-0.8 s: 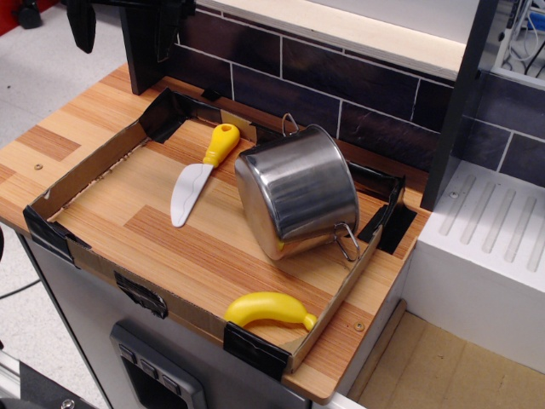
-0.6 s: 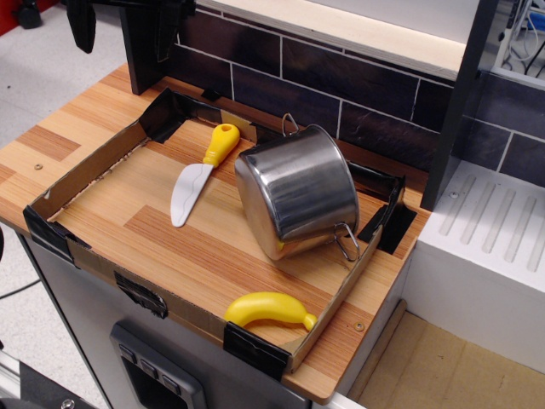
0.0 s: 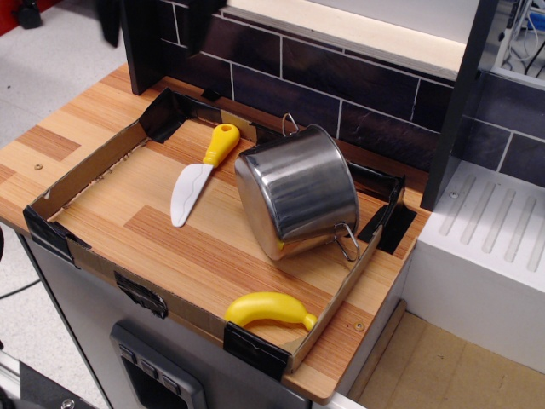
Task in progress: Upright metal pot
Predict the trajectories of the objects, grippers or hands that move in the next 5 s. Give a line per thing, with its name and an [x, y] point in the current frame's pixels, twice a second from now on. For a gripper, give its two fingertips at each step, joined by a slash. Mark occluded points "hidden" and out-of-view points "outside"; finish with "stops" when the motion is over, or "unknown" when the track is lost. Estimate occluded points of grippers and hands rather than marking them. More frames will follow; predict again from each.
metal pot: [298, 191] [298, 191] [298, 191] [298, 191] [298, 191] [298, 191] [298, 187] [296, 184] [287, 174] [287, 170] [288, 188]
black robot gripper: [112, 45]/[192, 54] [197, 49]/[275, 65] [242, 88]/[306, 112] [287, 128]/[336, 158] [289, 139]/[326, 166] [286, 140]/[301, 151] [273, 136]/[283, 144] [255, 134]/[266, 141] [232, 132]/[246, 137] [224, 137]/[240, 141] [221, 156]/[241, 161]

